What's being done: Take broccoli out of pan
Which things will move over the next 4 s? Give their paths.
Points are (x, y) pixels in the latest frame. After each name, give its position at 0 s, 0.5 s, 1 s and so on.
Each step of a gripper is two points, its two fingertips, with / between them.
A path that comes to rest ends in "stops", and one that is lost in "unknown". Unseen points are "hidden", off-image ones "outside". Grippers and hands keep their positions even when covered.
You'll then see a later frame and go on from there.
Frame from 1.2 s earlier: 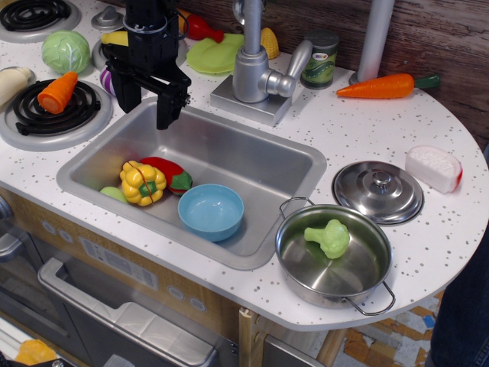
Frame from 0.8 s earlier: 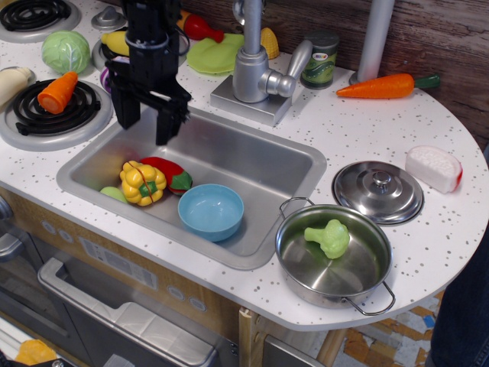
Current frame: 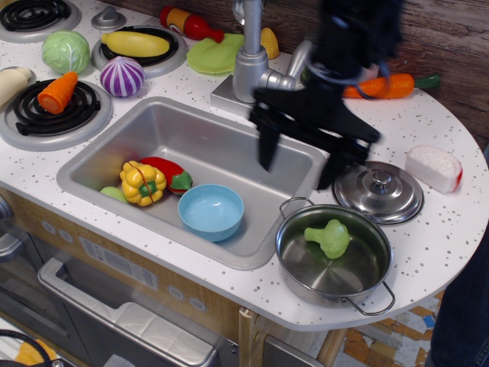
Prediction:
green toy broccoli: (329, 238) (329, 238) (329, 238) (329, 238) (327, 241) (328, 243) (329, 213) (320, 154) (312, 125)
black robot gripper: (265, 170)/(322, 189) (315, 200)/(373, 217) (319, 217)/(376, 235) (309, 230)/(364, 247) (300, 241)/(354, 257) (302, 246)/(351, 261) (305, 217)/(350, 230) (299, 157)/(338, 171) (294, 128)/(327, 143)

